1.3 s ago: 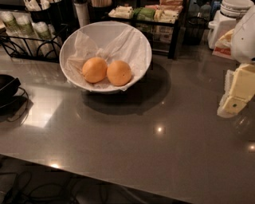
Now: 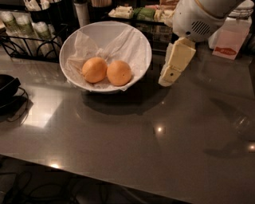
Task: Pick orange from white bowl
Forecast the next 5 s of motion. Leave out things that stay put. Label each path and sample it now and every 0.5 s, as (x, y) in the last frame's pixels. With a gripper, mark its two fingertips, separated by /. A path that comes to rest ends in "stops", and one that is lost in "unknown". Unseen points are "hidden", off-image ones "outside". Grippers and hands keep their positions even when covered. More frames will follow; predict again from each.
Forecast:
robot gripper with cream fingers: (165, 84)/(161, 80) (160, 84)/(157, 79) (150, 80)/(148, 75) (139, 77)/(137, 71) (126, 79)/(125, 68) (119, 75)/(120, 63) (116, 75)/(118, 60) (116, 76)/(118, 58) (116, 77)/(118, 59) (115, 80)/(118, 62) (114, 82)/(117, 64)

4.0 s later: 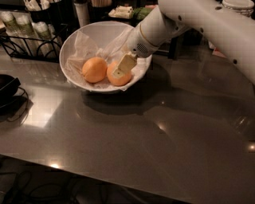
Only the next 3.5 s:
orange: (119, 73) (119, 73) (119, 73) (119, 72) (119, 72) (119, 72) (120, 65) (120, 58)
robot gripper with cream fingers: (116, 77)/(118, 59) (115, 80)/(118, 62) (114, 82)/(117, 64) (113, 84)/(117, 66) (113, 84)/(117, 67) (113, 84)/(117, 67) (114, 78)/(117, 61) (115, 73)/(118, 55)

